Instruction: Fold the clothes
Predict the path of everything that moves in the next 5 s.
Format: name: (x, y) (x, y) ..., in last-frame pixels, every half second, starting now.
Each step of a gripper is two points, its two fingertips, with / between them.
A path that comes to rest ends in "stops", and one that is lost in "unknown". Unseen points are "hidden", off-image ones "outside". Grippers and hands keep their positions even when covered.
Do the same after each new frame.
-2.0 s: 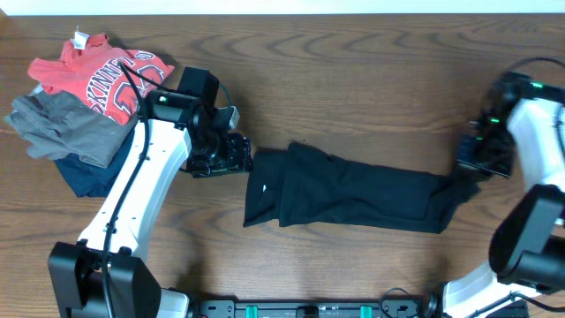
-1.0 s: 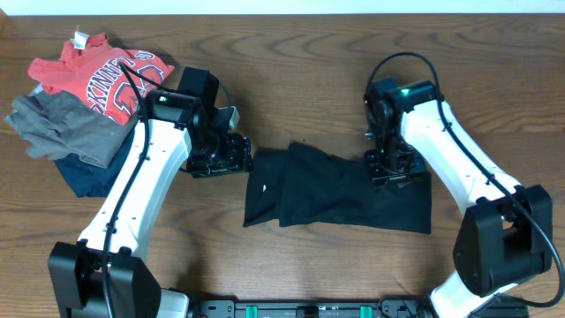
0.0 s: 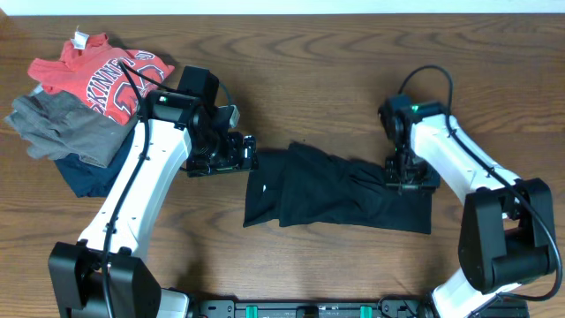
black garment: (335, 189) (335, 189) (335, 189) (338, 190) (341, 192) (328, 190) (253, 177) (286, 183) (294, 183) stops
robot's left gripper: (219, 171)/(257, 167) (219, 171)/(257, 167) (218, 171)/(258, 167) (238, 171)/(276, 170) (272, 196)/(305, 197) (267, 201)/(268, 201) (217, 167)/(218, 167) (283, 188)/(288, 189) (291, 194)/(310, 204) (226, 129)/(275, 138) (215, 171)/(257, 170)
robot's right gripper: (402, 193)/(422, 194) (352, 202)/(369, 201) (334, 202)/(346, 199) (369, 164)/(400, 159) (378, 164)/(410, 161) (387, 163)/(422, 162) (401, 164)/(439, 166) (398, 175)/(433, 176) (398, 175)/(433, 177) (355, 170)/(391, 160) (316, 174)/(341, 165)

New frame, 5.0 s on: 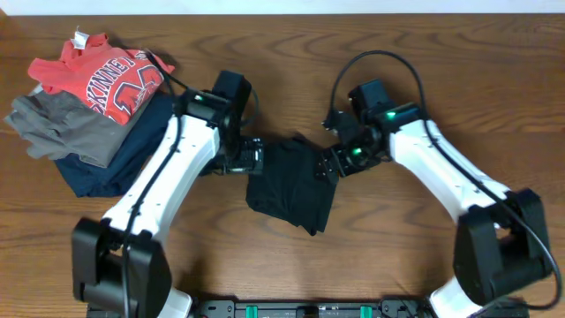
black garment: (292, 183) (296, 187) (298, 190) (294, 189) (294, 189) (295, 195) (298, 203) (298, 203) (298, 203) (298, 203) (311, 209)
robot's left gripper: (215, 171)/(257, 170) (227, 199)/(264, 196) (218, 206)/(256, 205) (214, 171)/(258, 171) (227, 158)/(268, 159) (223, 191)/(263, 191) (230, 215)/(271, 209) (226, 190)/(266, 183) (240, 190)/(279, 187) (239, 198)/(277, 195) (241, 198)/(279, 195)
robot's right gripper: (316, 174)/(341, 165) (338, 187)/(338, 187) (357, 175)/(365, 175) (350, 173)/(364, 171) (316, 204)/(333, 196) (329, 219)/(349, 211) (361, 181)/(383, 177) (327, 203)/(338, 198) (313, 229)/(318, 227) (315, 226)/(319, 224) (351, 231)/(351, 231)

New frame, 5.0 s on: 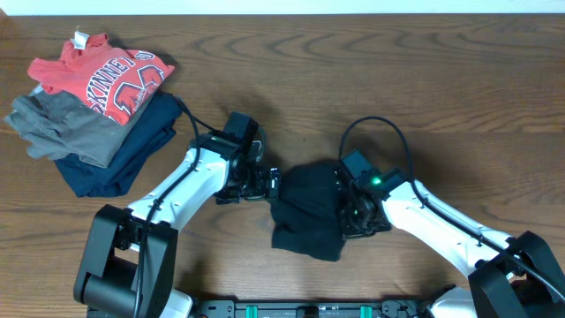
black garment: (311, 209) (313, 206) (313, 206) (319, 209) (334, 216) (326, 168) (235, 97) (124, 71) (109, 85) (94, 99) (89, 99)
robot's left gripper: (241, 198)/(279, 195) (246, 193)/(284, 190) (244, 162)/(280, 159) (273, 175)/(302, 169) (326, 194)/(332, 193) (320, 146)/(320, 146) (212, 82)/(213, 81) (101, 60)/(102, 58) (61, 89)/(62, 87) (33, 115)/(48, 82) (14, 75)/(36, 44)
robot's right gripper: (351, 231)/(351, 231) (354, 205)/(369, 204) (382, 190)/(398, 191) (388, 195)/(404, 196) (388, 194)/(404, 196) (390, 196)/(405, 198) (390, 196)/(405, 198) (390, 196)/(405, 198) (391, 198)/(406, 200) (391, 200)/(407, 202) (387, 195)/(407, 197)

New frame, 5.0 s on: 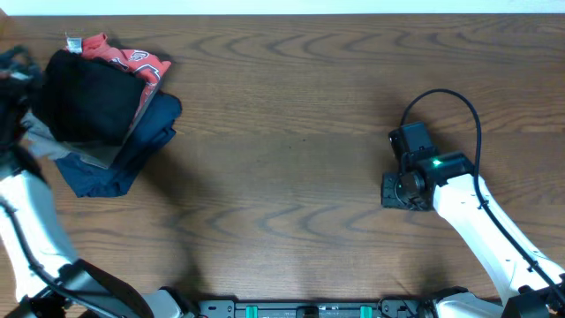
robot's left gripper: (14, 75)/(36, 44) (204, 126)/(241, 115) (172, 181)/(217, 171) (141, 199)/(193, 193) (142, 205)/(193, 200) stops
robot's right gripper: (387, 195)/(407, 197) (364, 182)/(406, 187) (363, 152)/(406, 157) (398, 163)/(448, 169) (404, 186)/(455, 193) (405, 186)/(455, 194) (414, 161)/(466, 162) (402, 172)/(450, 166) (399, 181)/(448, 174) stops

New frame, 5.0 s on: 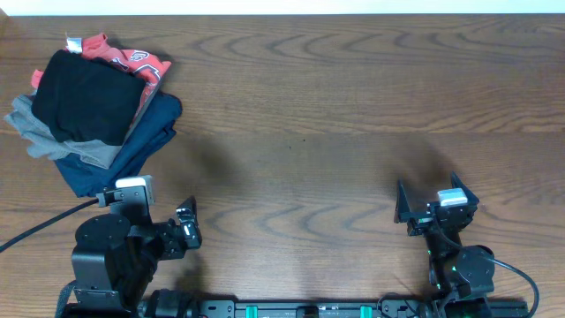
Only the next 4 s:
robot's left gripper: (142, 205)/(193, 200) (142, 205)/(193, 200) (142, 208)/(193, 203) (152, 213)/(199, 208) (165, 182)/(209, 181) (164, 179)/(210, 181) (160, 179)/(206, 180) stops

